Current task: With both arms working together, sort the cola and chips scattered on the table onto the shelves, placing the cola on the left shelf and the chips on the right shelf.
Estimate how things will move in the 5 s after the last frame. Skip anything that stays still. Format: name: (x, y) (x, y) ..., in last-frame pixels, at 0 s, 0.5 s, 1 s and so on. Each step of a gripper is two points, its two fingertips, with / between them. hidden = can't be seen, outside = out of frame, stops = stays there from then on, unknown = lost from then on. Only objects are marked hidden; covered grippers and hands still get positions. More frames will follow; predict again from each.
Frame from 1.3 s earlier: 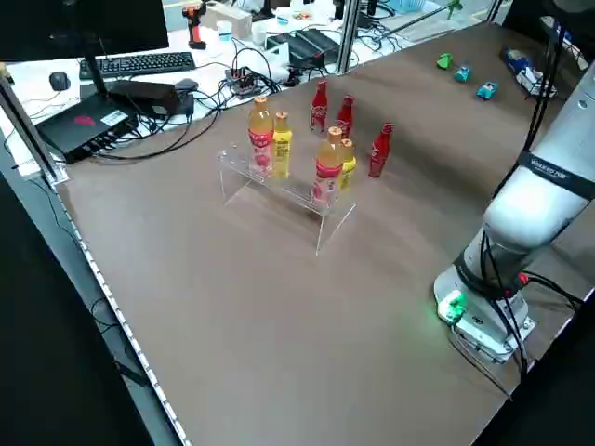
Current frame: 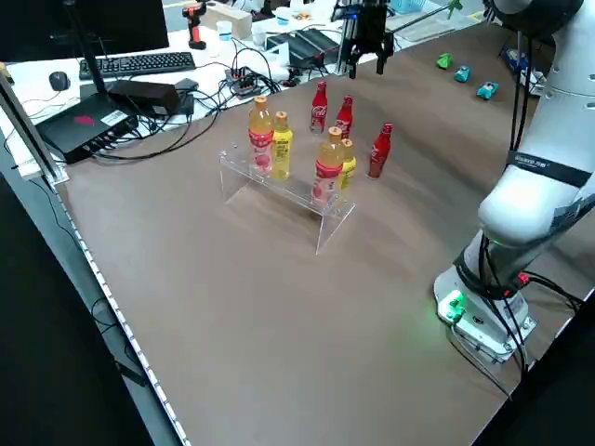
red cola bottle: (319, 109) (319, 109) (319, 109) (319, 109) (319, 109) (319, 109) (319, 107) (327, 94) (334, 81) (324, 94) (312, 114)
robot's left gripper: (377, 75)/(353, 79) (354, 62)/(333, 70) (336, 83)/(315, 90) (331, 85)/(314, 91) (328, 86)/(315, 91) (321, 88)/(312, 92) (321, 89)/(314, 92) (321, 81)/(315, 84) (336, 53)/(329, 54) (327, 55)/(317, 56) (313, 77)/(301, 78)
robot's right gripper: (502, 17)/(486, 16) (470, 42)/(456, 36) (453, 54)/(440, 47) (449, 55)/(439, 49) (450, 55)/(440, 50) (448, 57)/(441, 54) (449, 54)/(448, 53) (490, 13)/(489, 13) outside outside outside

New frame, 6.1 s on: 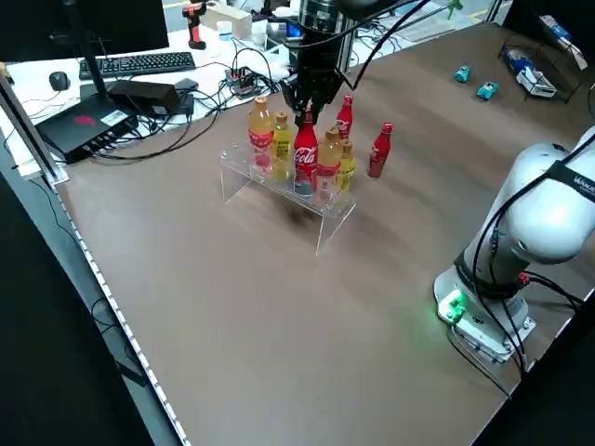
red cola bottle: (306, 156) (310, 161) (314, 166) (318, 170) stops
red cola bottle: (344, 121) (344, 121) (344, 121) (344, 121) (344, 121) (344, 121) (345, 121) (346, 120) (342, 115) (325, 99) (310, 107)
robot's left gripper: (312, 123)/(301, 125) (318, 129)/(307, 132) (323, 114)/(297, 120) (343, 74)/(311, 77) (368, 69)/(344, 78) (361, 89)/(340, 95) (357, 98)/(345, 101) (355, 102)/(347, 104) (355, 104)/(347, 106) (337, 75)/(328, 75) (303, 72)/(290, 71)
robot's right gripper: outside outside outside (502, 32)/(490, 33) (478, 54)/(466, 52) (470, 61)/(458, 59) (471, 70)/(459, 69) (465, 66)/(463, 66) (481, 48)/(481, 48) (500, 29)/(500, 29) outside

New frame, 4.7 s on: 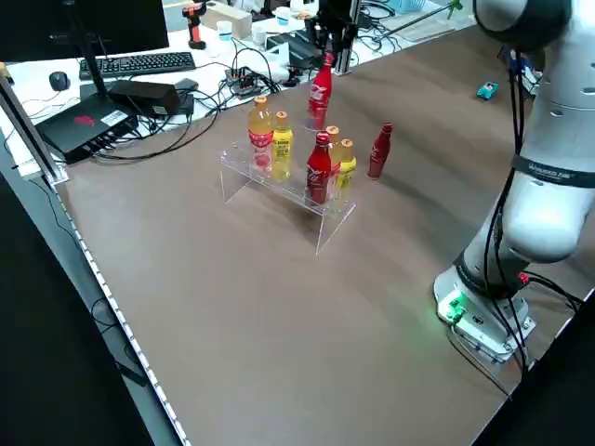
red cola bottle: (320, 94) (305, 113) (289, 132) (288, 141) (288, 148) (289, 156) stops
robot's left gripper: (331, 66)/(321, 65) (297, 78)/(284, 78) (296, 99)/(283, 99) (292, 116)/(279, 116) (295, 115)/(279, 116) (304, 100)/(266, 101) (348, 74)/(316, 75) (401, 106)/(377, 108) (415, 137)/(391, 138) (404, 136)/(382, 135) (399, 140)/(383, 140)
robot's right gripper: (514, 16)/(514, 16) outside outside outside outside outside outside outside (516, 45)/(503, 47) (503, 70)/(488, 71) (497, 79)/(483, 81)

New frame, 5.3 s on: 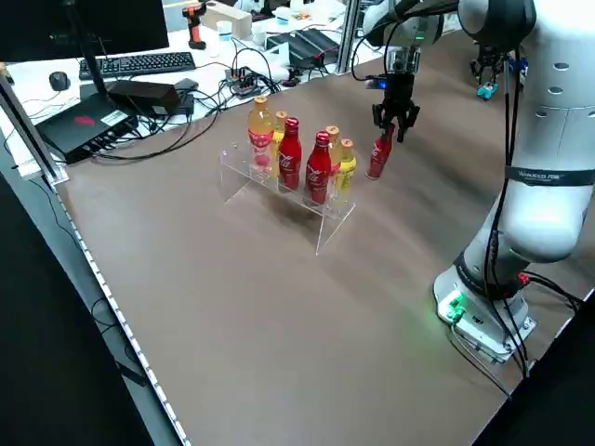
red cola bottle: (380, 152) (380, 153) (379, 153) (377, 153) (376, 153) (376, 154) (376, 154) (361, 141) (335, 120) (310, 98) (282, 91)
robot's left gripper: (399, 141)/(384, 141) (394, 143)/(385, 142) (384, 123)/(382, 123) (377, 90)/(374, 89) (389, 112)/(371, 112) (393, 129)/(376, 130) (390, 135)/(381, 136) (386, 130)/(378, 131) (366, 77)/(356, 77) (321, 68)/(308, 66) (291, 63)/(277, 60)
robot's right gripper: (495, 81)/(482, 83) (492, 88)/(480, 89) (486, 84)/(485, 84) (499, 56)/(497, 56) (547, 17)/(545, 17) outside outside outside outside outside outside

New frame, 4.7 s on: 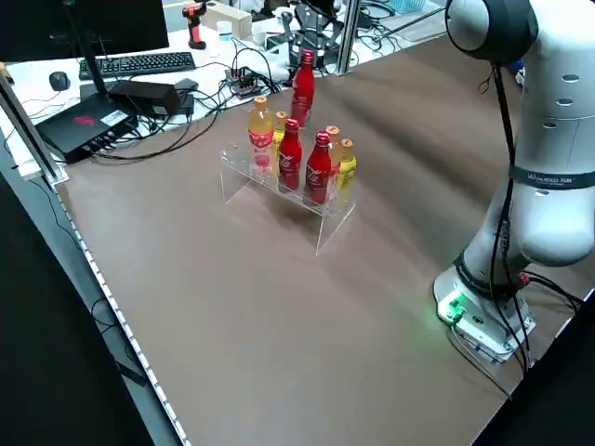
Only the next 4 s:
red cola bottle: (302, 91) (272, 91) (259, 105) (251, 122) (253, 129) (255, 134) (258, 139) stops
robot's left gripper: (310, 66)/(297, 63) (277, 65)/(263, 61) (261, 75)/(247, 71) (255, 99)/(242, 96) (261, 103)/(244, 100) (292, 85)/(256, 74) (363, 61)/(333, 51) (393, 23)/(365, 20) outside/(366, 0)

